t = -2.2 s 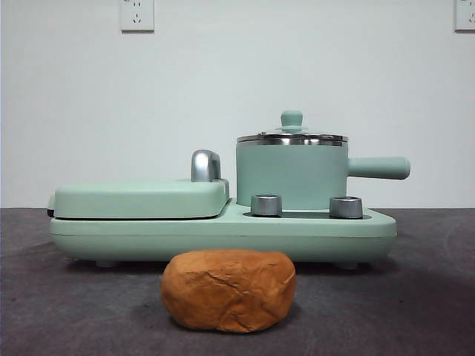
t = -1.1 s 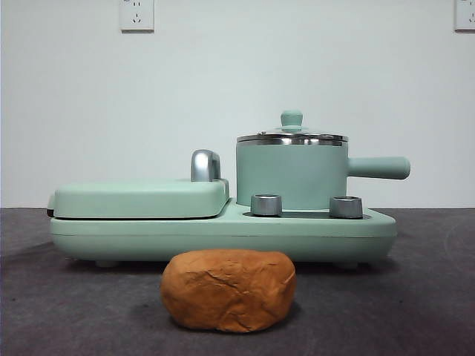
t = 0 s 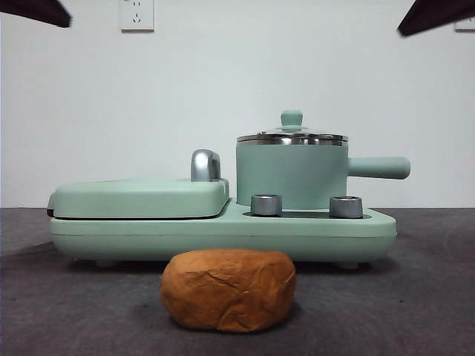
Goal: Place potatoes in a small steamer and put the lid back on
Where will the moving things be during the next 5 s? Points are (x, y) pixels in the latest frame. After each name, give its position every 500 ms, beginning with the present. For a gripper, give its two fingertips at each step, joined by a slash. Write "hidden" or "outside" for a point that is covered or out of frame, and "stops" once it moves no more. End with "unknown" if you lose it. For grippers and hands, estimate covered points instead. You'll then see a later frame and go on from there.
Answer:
glass lid with green knob: (292, 131) (292, 131) (292, 131) (292, 131) (292, 131) (292, 131) (292, 131) (292, 131) (291, 129) (275, 101) (239, 57)
left gripper: (71, 19)/(68, 26) (124, 14)/(115, 23) (157, 8)/(141, 19) (210, 25)/(190, 36) (278, 55)/(257, 65) (299, 90)/(278, 97) (308, 118)/(289, 123) (309, 120)/(294, 123) (307, 119)/(292, 123) (290, 87)/(274, 92) (255, 38)/(238, 44)
right gripper: (398, 30)/(402, 36) (376, 44)/(386, 51) (374, 40)/(390, 48) (378, 31)/(395, 39) (377, 29)/(397, 38) stops

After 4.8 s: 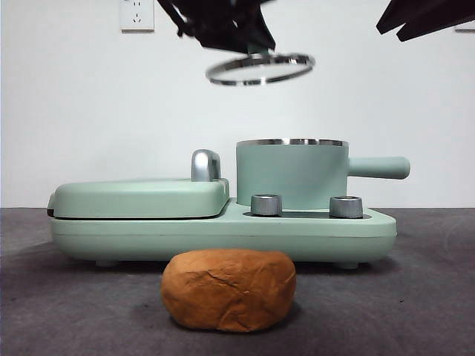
glass lid with green knob: (260, 67) (213, 45) (165, 55) (110, 43) (78, 32) (76, 32) stops
brown potato: (228, 290) (228, 290) (228, 290) (228, 290) (228, 290) (223, 280) (221, 280) (251, 180) (272, 76) (278, 57) (287, 115)
left gripper: (275, 48)/(258, 53) (231, 26)/(213, 32) (188, 33)/(168, 40) (140, 20)/(116, 27) (112, 7)/(87, 15) (109, 6)/(85, 13) (106, 9)/(81, 16) stops
right gripper: (379, 31)/(400, 40) (378, 31)/(399, 40) (348, 33)/(365, 42) (281, 79)/(299, 90) (227, 200)/(245, 193) (218, 280)/(239, 264) (218, 296)/(240, 277) (243, 185)/(270, 175) (260, 74)/(293, 72) (266, 55)/(297, 55) (276, 115)/(304, 112)

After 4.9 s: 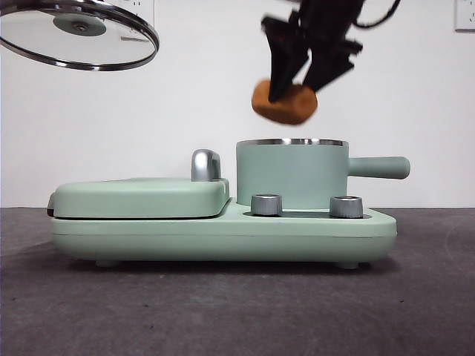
glass lid with green knob: (73, 33) (72, 33) (71, 34) (67, 41) (69, 40) (110, 55) (193, 83) (245, 90) (277, 98) (290, 110) (295, 123)
brown potato: (284, 102) (294, 148) hidden hidden hidden hidden hidden hidden hidden hidden hidden
left gripper: (106, 8)/(82, 16) (105, 8)/(81, 16) (105, 9)/(81, 16) (101, 15)/(76, 22) (103, 14)/(78, 22) (141, 31)/(119, 38) (218, 60)/(199, 66) (263, 70)/(246, 75) (292, 80)/(277, 85) (306, 94)/(290, 98) (311, 109)/(296, 112)
right gripper: (272, 101)/(302, 99) (284, 149)/(308, 146) (281, 158)/(306, 155) (284, 98)/(317, 103) (340, 85)/(379, 93) (420, 78)/(464, 85) (448, 56)/(474, 66) stops

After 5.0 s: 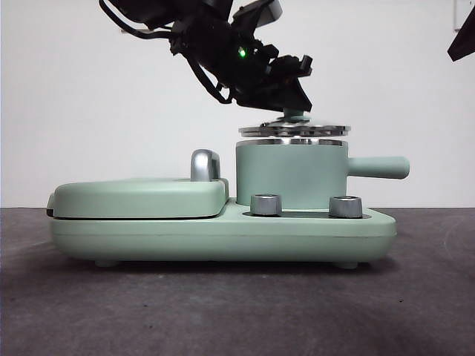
left gripper: (311, 110)/(296, 113) (309, 114)/(294, 117) (307, 118)/(292, 120) (308, 120)/(293, 122) (309, 121)/(294, 123) (309, 120)/(289, 122) (291, 78)/(268, 89) (259, 53)/(236, 70) (216, 40)/(193, 61) (168, 15)/(143, 41) (100, 13)/(74, 41)
right gripper: (450, 59)/(474, 67) (451, 59)/(474, 68) (451, 59)/(474, 68) (452, 60)/(474, 69) (452, 61)/(474, 70) (456, 66)/(474, 75) (457, 67)/(474, 76) (457, 68)/(474, 77) (457, 68)/(474, 77) (457, 68)/(474, 77) (460, 72)/(474, 81)

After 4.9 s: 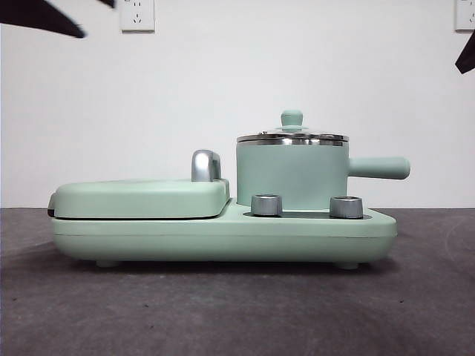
left gripper: (114, 7)/(85, 36) (45, 38)/(33, 64) (1, 58)/(0, 82) outside outside outside outside outside outside outside outside
right gripper: (459, 70)/(474, 79) (463, 76)/(474, 85) (466, 80)/(474, 89) outside outside outside outside outside outside outside outside

